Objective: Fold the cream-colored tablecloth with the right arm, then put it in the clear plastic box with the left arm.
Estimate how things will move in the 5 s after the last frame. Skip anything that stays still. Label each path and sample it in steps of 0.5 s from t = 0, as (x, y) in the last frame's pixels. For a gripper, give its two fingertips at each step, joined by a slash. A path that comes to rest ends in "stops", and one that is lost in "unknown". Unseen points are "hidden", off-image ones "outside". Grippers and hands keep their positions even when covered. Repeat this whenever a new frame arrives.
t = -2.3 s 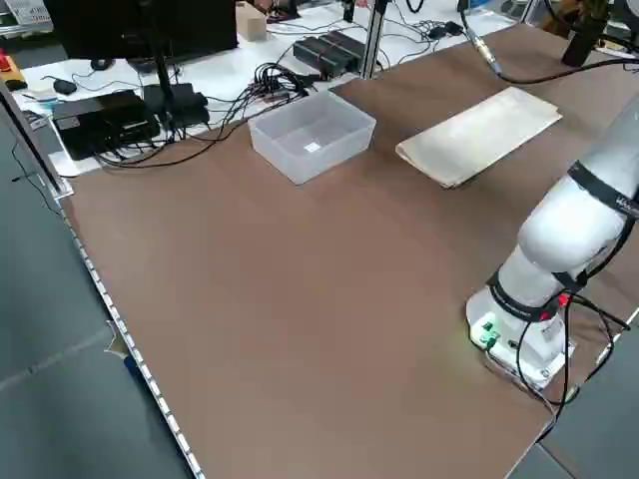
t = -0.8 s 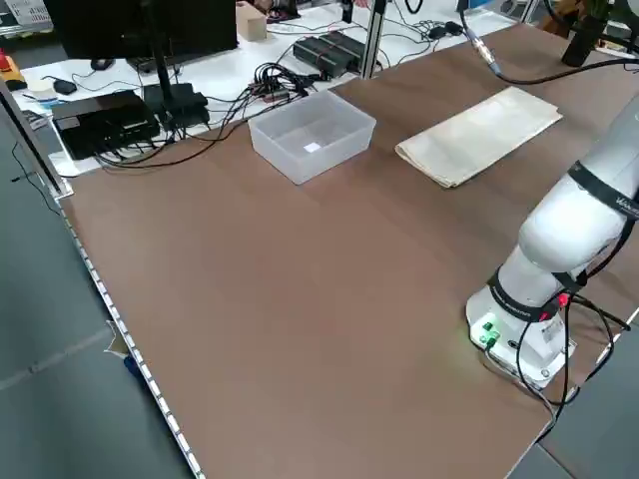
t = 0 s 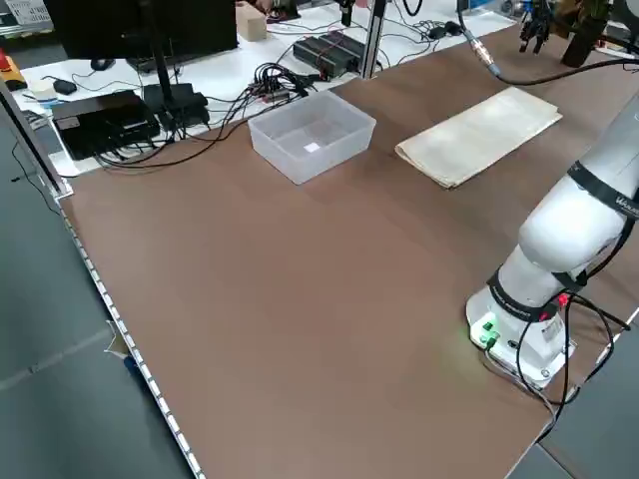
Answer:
right gripper: (522, 52)/(536, 53) (526, 66)/(539, 66) (529, 80)/(542, 78) (529, 93)/(541, 90) (527, 100)/(538, 94) (525, 105)/(536, 97) (525, 106)/(532, 100) (526, 105)/(529, 102) (526, 99)/(529, 96) (525, 93)/(528, 90) (524, 87)/(527, 84)

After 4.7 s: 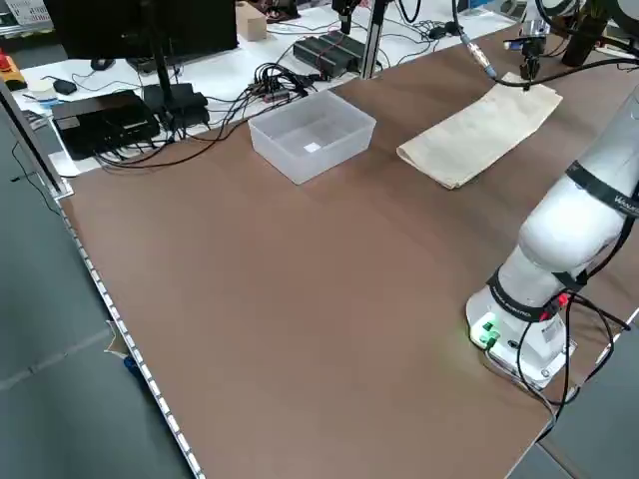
left gripper: (345, 34)/(375, 24) (345, 35)/(375, 25) (345, 35)/(375, 25) (345, 36)/(375, 26) (342, 34)/(372, 24) (338, 32)/(369, 22) (335, 31)/(366, 21) stops
right gripper: (525, 91)/(528, 88) (523, 84)/(526, 81) (520, 78)/(523, 75) (517, 72)/(520, 69) (517, 67)/(520, 64) (517, 63)/(520, 60) (515, 60)/(518, 57) (506, 68)/(509, 65) (497, 76)/(500, 73) (488, 83)/(491, 80) (484, 90)/(487, 87)

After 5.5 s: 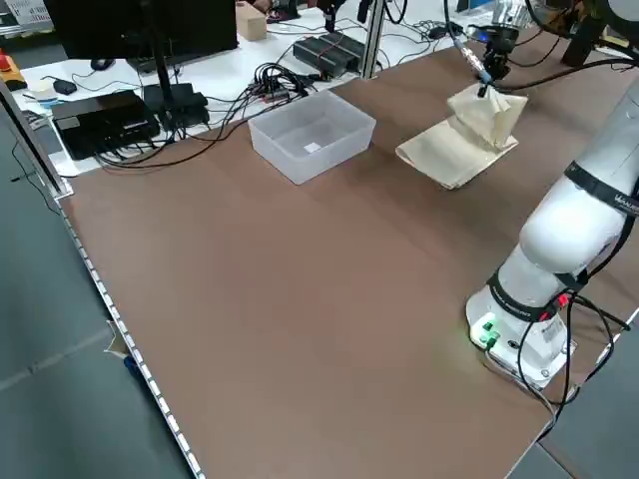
cream-colored tablecloth: (464, 137) (461, 140) (458, 144) (457, 145) (457, 146) stops
left gripper: (330, 32)/(361, 22) (330, 32)/(361, 22) (330, 32)/(361, 22) (330, 32)/(361, 22) (330, 32)/(361, 22) (330, 32)/(361, 22) (330, 32)/(361, 22) (330, 32)/(361, 22) (330, 32)/(361, 22) (337, 36)/(369, 28) (345, 46)/(377, 37)
right gripper: (480, 97)/(483, 94) (475, 107)/(478, 104) (469, 117)/(472, 114) (466, 118)/(469, 115) (463, 121)/(466, 118) (461, 125)/(464, 122) (458, 127)/(462, 125) (455, 127)/(462, 124) (452, 126)/(462, 124) (449, 119)/(458, 120) (447, 108)/(455, 111)

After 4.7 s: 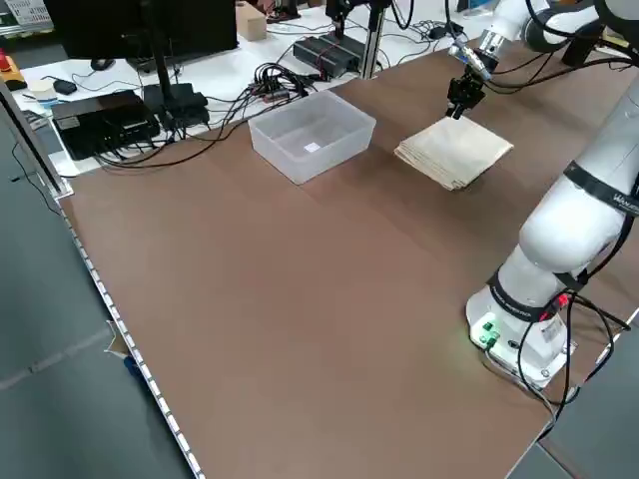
left gripper: (339, 38)/(371, 30) (349, 51)/(381, 42) (373, 93)/(401, 79) (389, 127)/(415, 109) (397, 149)/(420, 131) (404, 167)/(424, 149) (406, 169)/(426, 151) (409, 163)/(425, 151) (413, 155)/(423, 151) (419, 144)/(425, 145) (429, 131)/(435, 131)
right gripper: (448, 116)/(456, 119) (446, 103)/(454, 106) (456, 80)/(464, 83) (466, 62)/(474, 64) (479, 51)/(487, 53) (491, 40)/(499, 42) (502, 29)/(510, 31) outside outside outside outside

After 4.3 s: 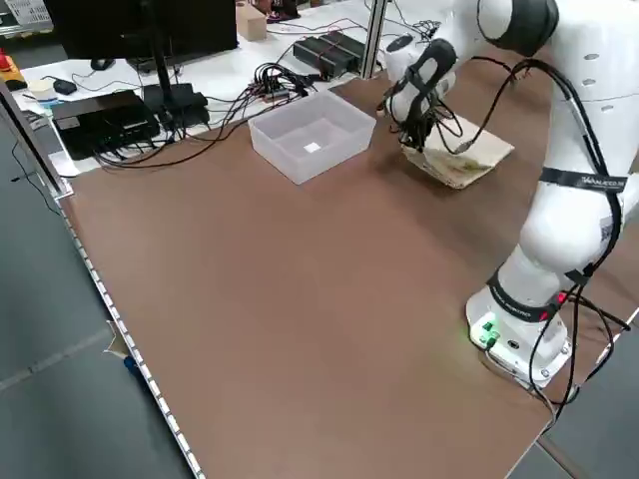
cream-colored tablecloth: (458, 151) (452, 157) (446, 164) (438, 163) (427, 152) (430, 152) (438, 154) (445, 157) (450, 160) (455, 163) (458, 165)
left gripper: (415, 150)/(421, 151) (425, 137)/(431, 137) (435, 124)/(441, 123) (436, 111)/(442, 111) (424, 99)/(430, 100) (434, 105)/(439, 106) (449, 115)/(454, 117) (464, 126)/(468, 128) (471, 120)/(475, 121) (478, 114)/(482, 115) (466, 93)/(470, 93)

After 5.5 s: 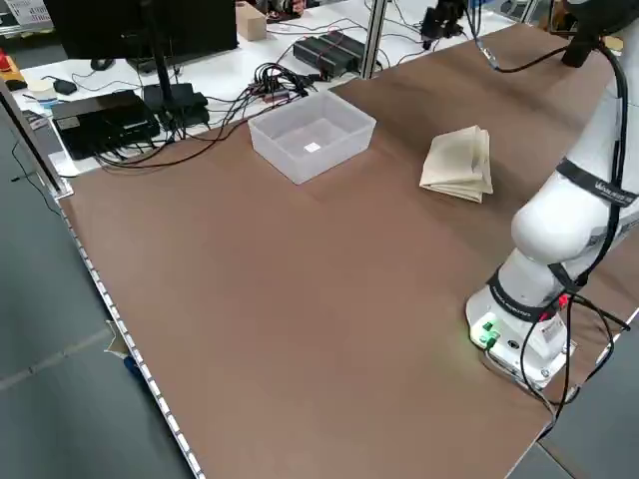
left gripper: (424, 49)/(428, 49) (407, 43)/(422, 41) (390, 37)/(416, 32) (372, 31)/(409, 24) (381, 83)/(416, 74) (389, 119)/(422, 111) (397, 133)/(430, 125) (405, 146)/(436, 138) (409, 153)/(439, 145) (413, 159)/(443, 151) (422, 162)/(451, 155)

